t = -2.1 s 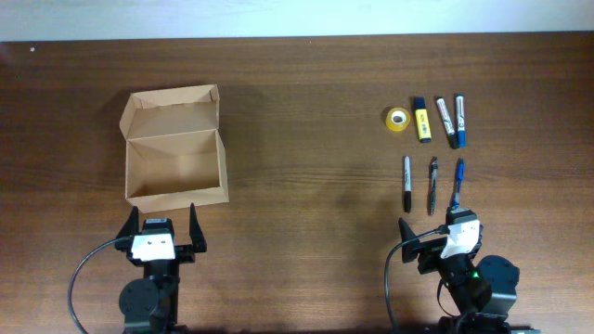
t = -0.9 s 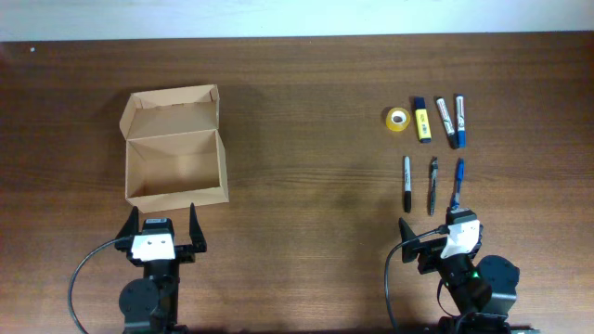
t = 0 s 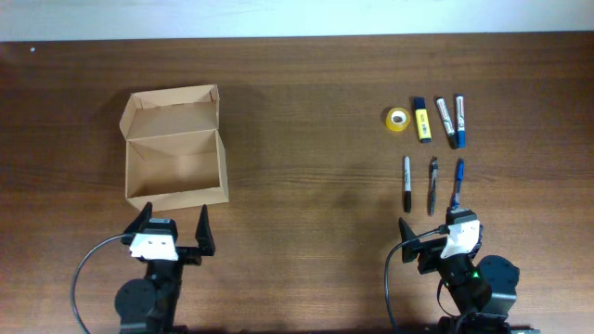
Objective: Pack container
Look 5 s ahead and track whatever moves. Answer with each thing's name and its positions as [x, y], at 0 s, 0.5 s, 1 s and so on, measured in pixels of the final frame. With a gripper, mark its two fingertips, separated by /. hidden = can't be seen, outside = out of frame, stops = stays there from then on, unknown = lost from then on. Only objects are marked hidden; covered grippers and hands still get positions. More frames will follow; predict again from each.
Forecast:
open cardboard box: [175, 148] [175, 148] [175, 148] [175, 148] [175, 148] [177, 155] [213, 119] [261, 106] [303, 128] stops
robot's left gripper: [151, 204]/[203, 205] [136, 165]/[191, 163] [166, 122]/[212, 121] [183, 135]/[230, 128] [202, 160]/[236, 153] [223, 164]/[224, 164] [261, 124]/[261, 124] [328, 115]/[328, 115] [348, 146]/[348, 146] [340, 145]/[357, 145] [348, 105]/[374, 106]

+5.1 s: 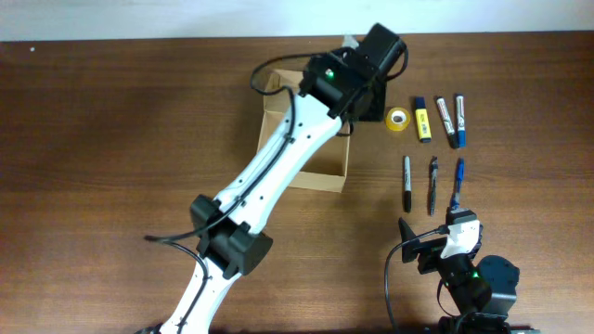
yellow tape roll: [397, 119] [397, 119] [397, 119] [397, 119] [397, 119] [397, 119] [397, 119] [398, 120] [398, 122] [400, 123] [403, 104]
robot's left gripper: [345, 100]/[373, 101] [248, 63]/[290, 60] [129, 56]/[182, 42] [110, 60]/[163, 43] stops
robot's right gripper: [402, 220]/[446, 210] [405, 212]/[448, 205] [424, 152]/[470, 151] [411, 85]/[452, 93] [385, 79]/[423, 80] [383, 110]/[414, 113] [395, 113]/[417, 115] [401, 109]/[419, 111] [399, 120]/[415, 122] [400, 124]/[413, 126] [407, 121]/[408, 121]

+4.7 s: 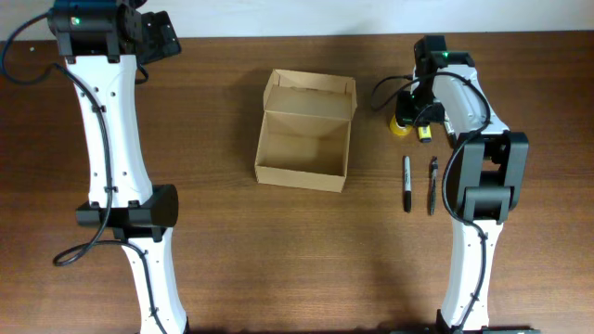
yellow tape roll: [401, 124] [406, 87] [348, 63] [292, 123] [297, 155] stops
robot's right gripper: [408, 124]/[409, 124] [413, 81]/[413, 81] [350, 63]/[350, 63] [297, 122]/[297, 122] [300, 148]/[301, 148] [296, 149]/[312, 137] [371, 67]/[385, 61] [442, 98]/[464, 98] [417, 132]/[436, 132] [424, 136]/[441, 138] [420, 117]/[441, 118]

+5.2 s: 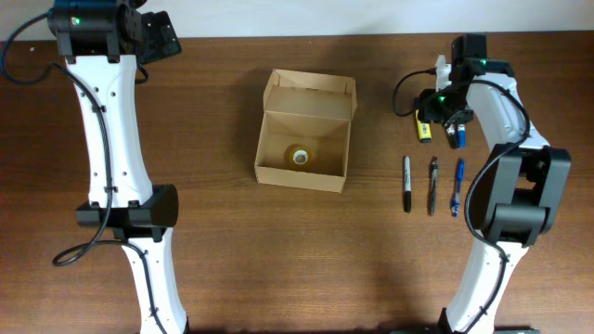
yellow highlighter: [422, 120] [417, 120] [417, 120] [418, 91] [418, 62] hidden hidden [305, 163] stops
robot's right gripper: [419, 117]/[439, 118] [407, 128]/[427, 127] [409, 129]/[427, 129] [420, 130]/[422, 130] [421, 76]/[423, 76] [323, 91]/[325, 89] [310, 156]/[311, 154] [315, 172]/[320, 160] [331, 115]/[353, 87] [463, 71]/[493, 69] [431, 117]/[451, 116]

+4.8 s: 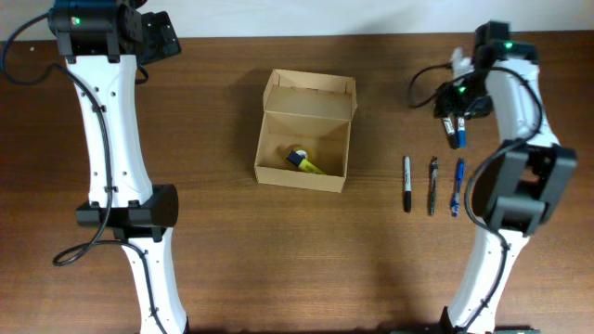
white marker with black cap: [447, 122] [447, 122] [447, 122] [447, 122] [443, 125] [437, 121] hidden hidden [302, 156] [311, 160] [314, 161]
robot's right gripper: [435, 115]/[456, 115] [432, 113]/[452, 111] [431, 117]/[450, 115] [433, 118]/[453, 117] [441, 125]/[442, 125] [435, 120]/[435, 120] [353, 56]/[353, 56] [312, 118]/[312, 118] [301, 151]/[302, 151] [297, 162]/[305, 144] [368, 56]/[398, 40]

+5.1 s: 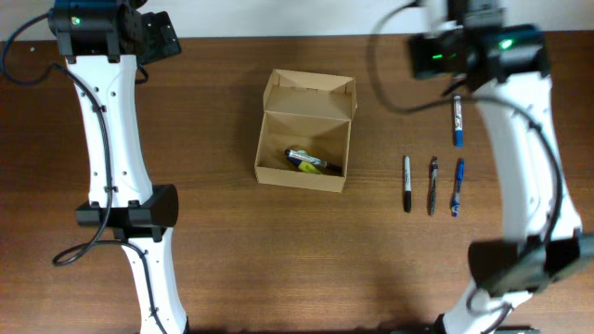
white marker with blue cap: [458, 121] [458, 121] [458, 121] [458, 121] [457, 121] hidden [316, 114] [313, 125] [309, 144] [305, 163] [305, 163]
robot's right gripper: [409, 55]/[440, 46] [453, 101]/[475, 105] [449, 114]/[470, 118] [451, 126]/[467, 128] [455, 127]/[455, 127] [420, 48]/[421, 48] [325, 89]/[326, 89] [315, 154]/[315, 154] [314, 168]/[320, 152] [348, 105]/[371, 74] [396, 154]/[419, 149]

